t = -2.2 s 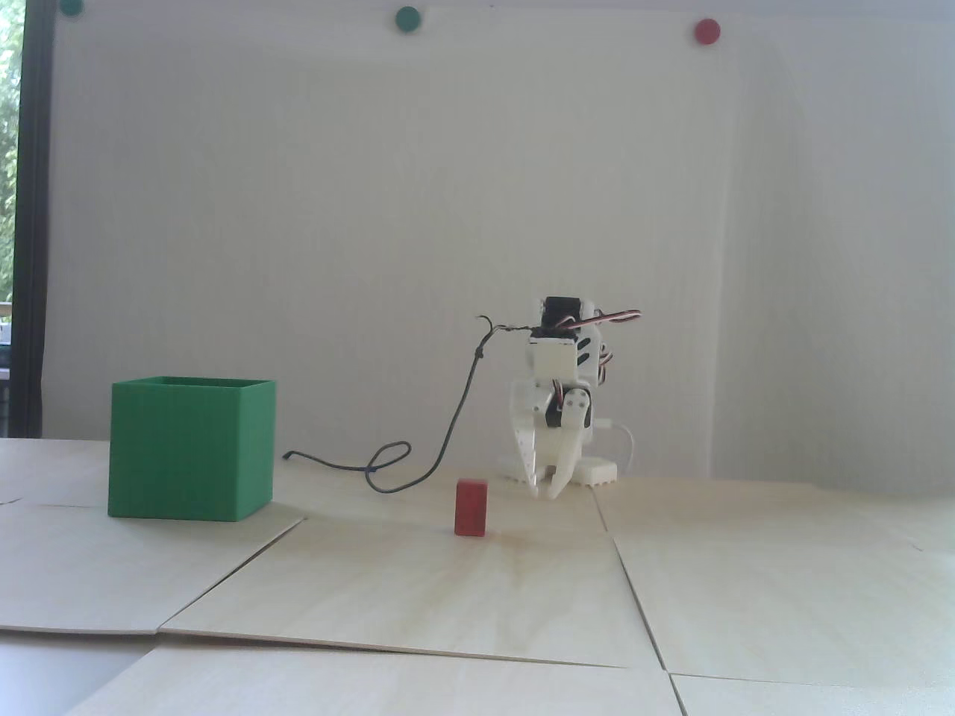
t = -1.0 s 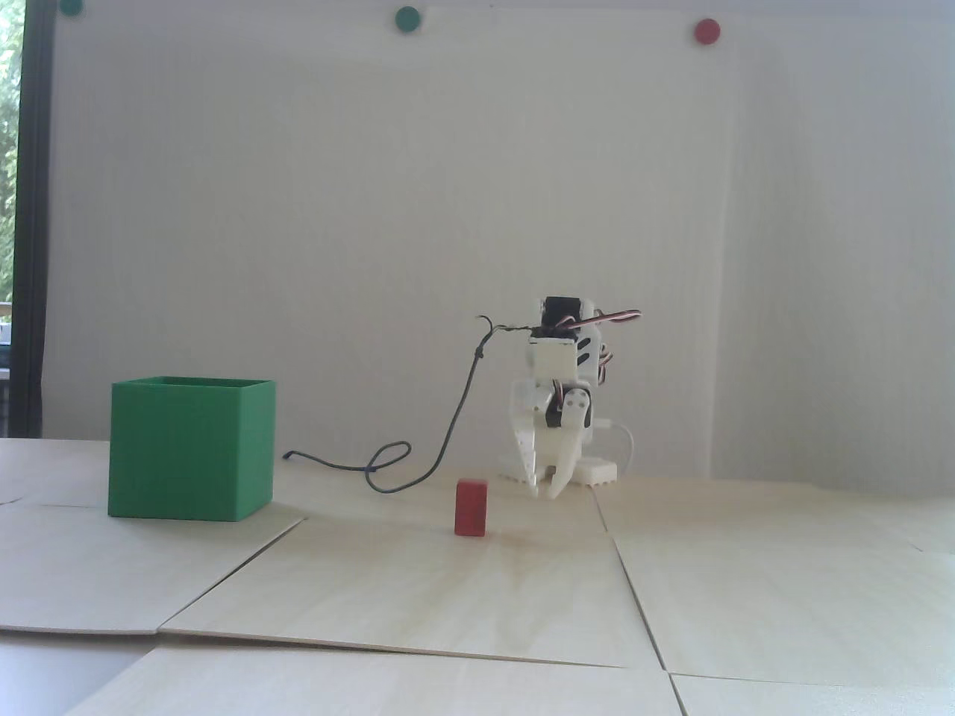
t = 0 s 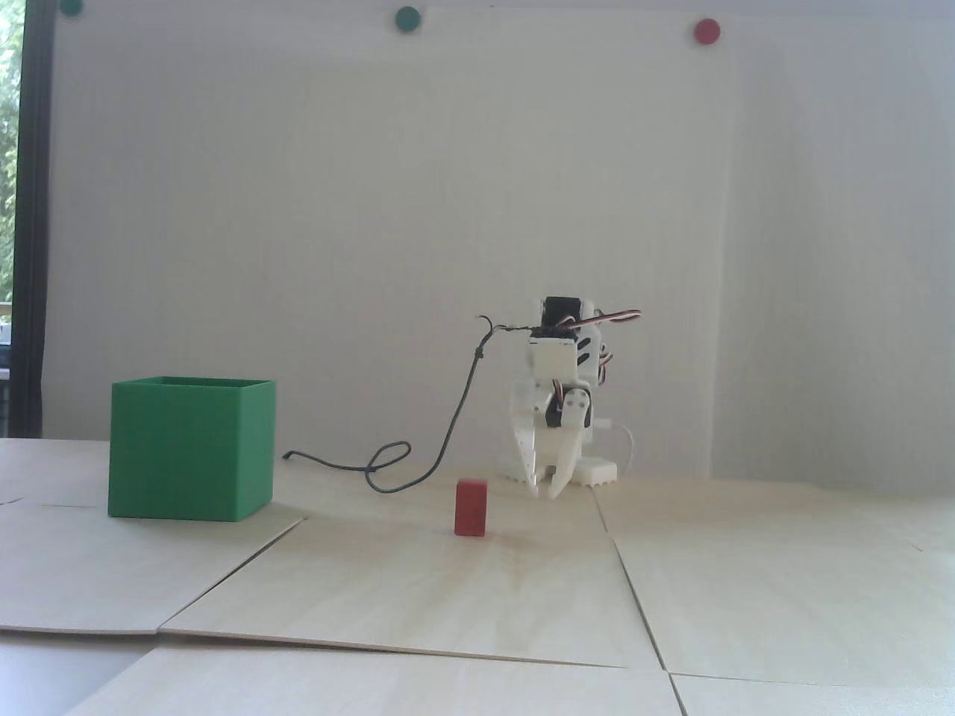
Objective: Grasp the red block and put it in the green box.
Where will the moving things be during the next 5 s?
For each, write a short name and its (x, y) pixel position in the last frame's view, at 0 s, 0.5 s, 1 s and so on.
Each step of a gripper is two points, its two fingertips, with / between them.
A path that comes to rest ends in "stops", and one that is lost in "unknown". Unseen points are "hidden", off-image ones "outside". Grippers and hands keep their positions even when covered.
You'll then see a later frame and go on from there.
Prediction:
gripper: (542, 492)/(542, 492) (561, 446)/(561, 446) (530, 368)/(530, 368) (508, 455)/(509, 455) (486, 447)/(533, 445) (513, 468)/(574, 473) (522, 482)/(582, 488) (474, 468)/(523, 472) (444, 484)/(485, 487) (437, 523)/(478, 532) (473, 527)/(527, 536)

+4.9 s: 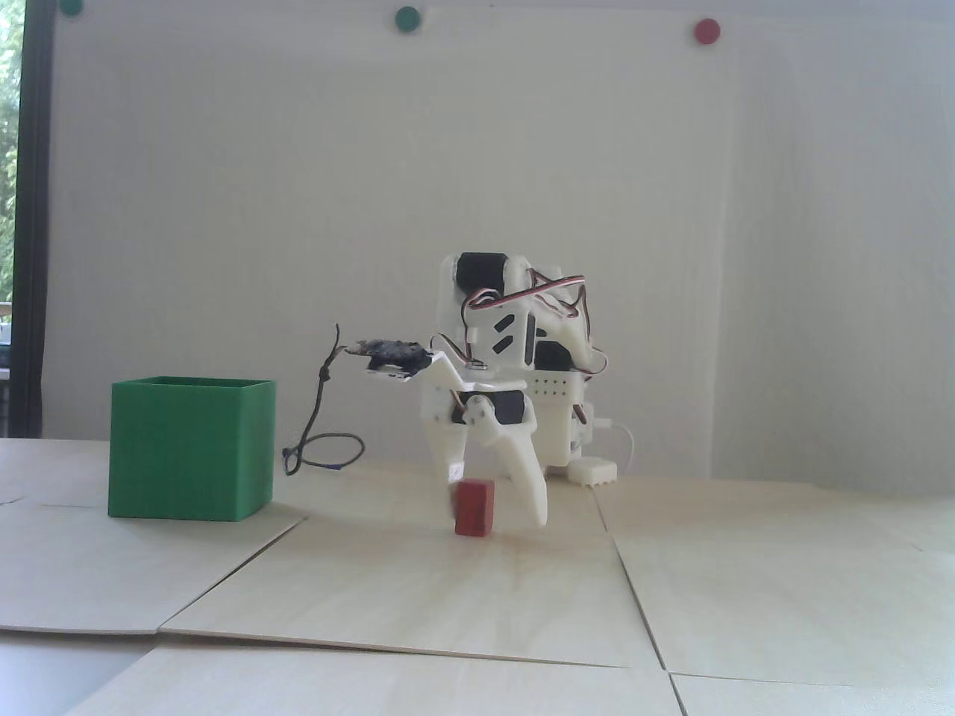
red block: (475, 507) (477, 509) (405, 411) (332, 314) (260, 216) (295, 288) (290, 311) (280, 314) (285, 315) (272, 299) (259, 282)
gripper: (470, 527)/(522, 535) (473, 528)/(500, 532) (477, 521)/(486, 522) (386, 366)/(391, 364) (250, 211)/(252, 205) (263, 302)/(264, 299) (269, 308)/(271, 305) (255, 315)/(255, 313) (278, 332)/(278, 330) (303, 394)/(302, 394) (247, 302)/(246, 299)

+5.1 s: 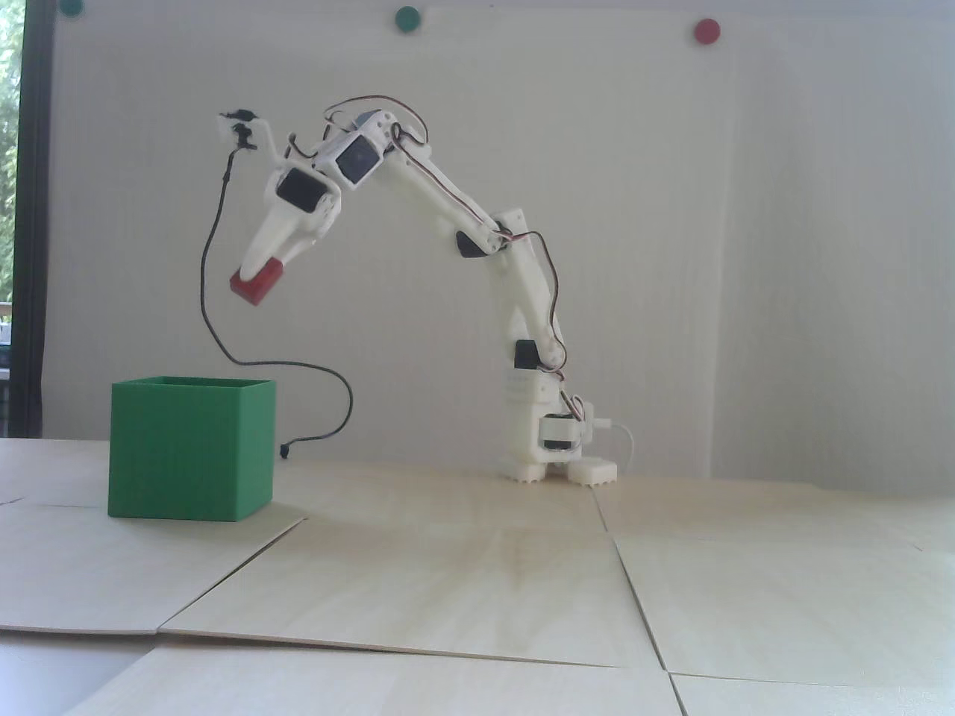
red block: (257, 279) (218, 266) (224, 273) (260, 292) (259, 285) (238, 266) hidden hidden hidden hidden hidden
gripper: (239, 268)/(238, 264) (165, 213)/(165, 207) (232, 292)/(232, 289) (251, 298)/(252, 295) (234, 270)/(236, 266) (230, 265)/(232, 261) (201, 238)/(204, 229) (208, 255)/(208, 255) (441, 306)/(441, 306) (541, 381)/(541, 381) (544, 477)/(544, 477)

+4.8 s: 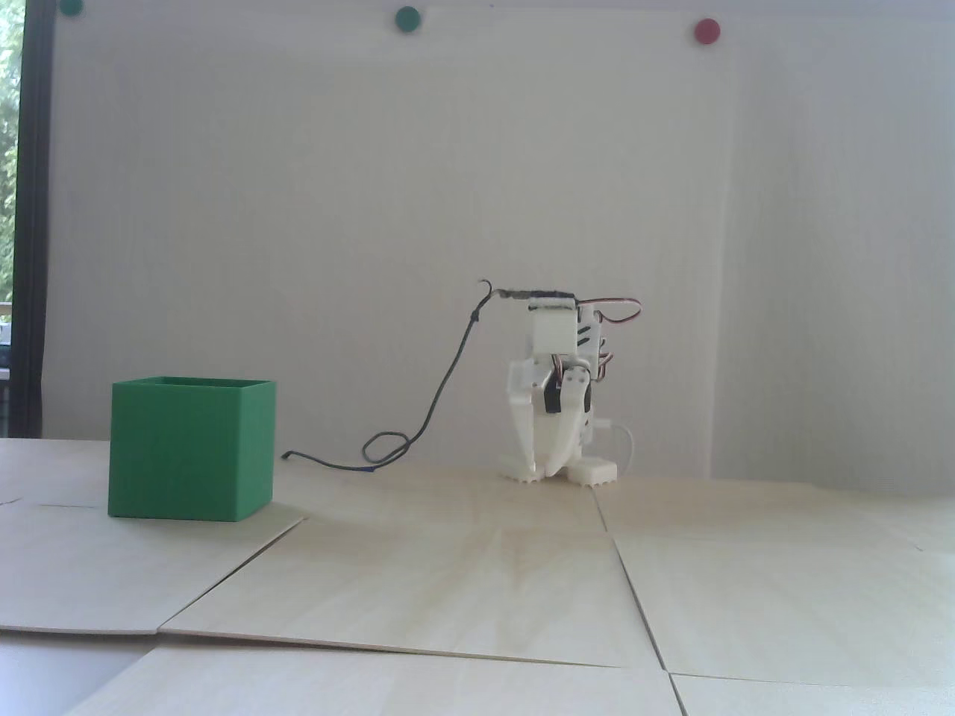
gripper: (542, 453)/(542, 453) (544, 482)/(545, 482) stops

